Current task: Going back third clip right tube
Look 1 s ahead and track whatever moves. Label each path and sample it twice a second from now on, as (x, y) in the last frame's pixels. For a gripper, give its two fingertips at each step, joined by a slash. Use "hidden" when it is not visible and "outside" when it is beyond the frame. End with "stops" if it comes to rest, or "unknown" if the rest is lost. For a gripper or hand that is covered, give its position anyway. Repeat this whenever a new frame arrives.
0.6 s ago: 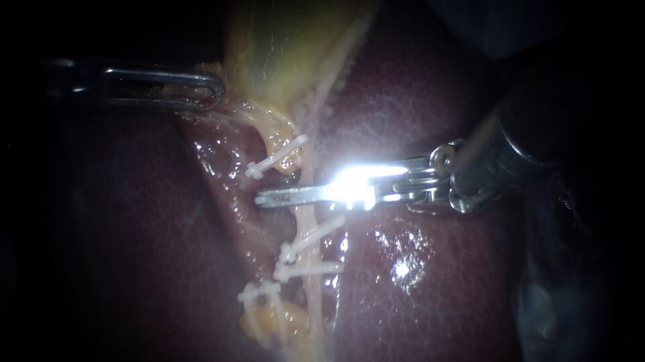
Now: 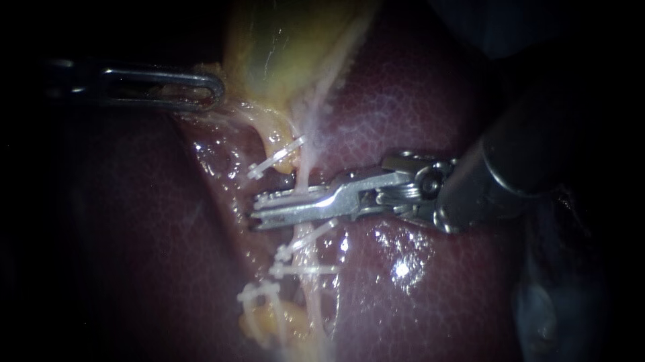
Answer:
right gripper: (256, 202)/(252, 217) (308, 188)/(304, 244) (369, 180)/(374, 246)

